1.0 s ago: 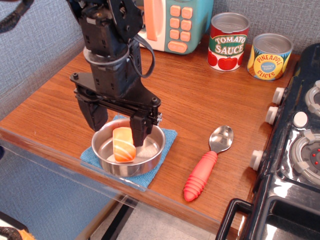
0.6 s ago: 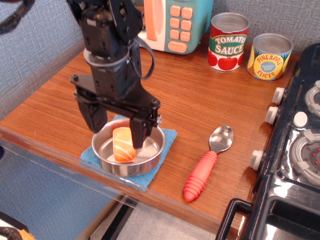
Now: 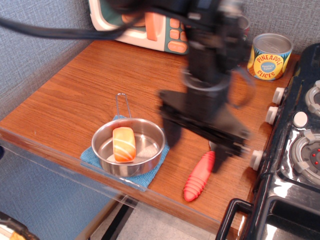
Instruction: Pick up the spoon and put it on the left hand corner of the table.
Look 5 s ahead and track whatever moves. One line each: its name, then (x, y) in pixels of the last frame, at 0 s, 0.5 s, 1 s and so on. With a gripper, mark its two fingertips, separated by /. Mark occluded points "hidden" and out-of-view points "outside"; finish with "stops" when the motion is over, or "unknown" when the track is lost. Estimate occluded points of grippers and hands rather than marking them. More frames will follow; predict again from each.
red-handled spoon: (208, 163) (208, 163) (208, 163) (208, 163) (208, 163) (218, 143) (194, 91) (115, 67) (47, 71) (43, 94) (57, 102)
black gripper: (171, 148)/(215, 172) (177, 151)/(220, 171) (177, 158)/(219, 177) (186, 168)/(227, 186) (191, 171)/(218, 183) (203, 150)/(223, 161) (177, 97)/(196, 104) (101, 74)/(116, 81) (34, 76)/(47, 83) (28, 98)/(42, 106) (42, 107)/(56, 115)

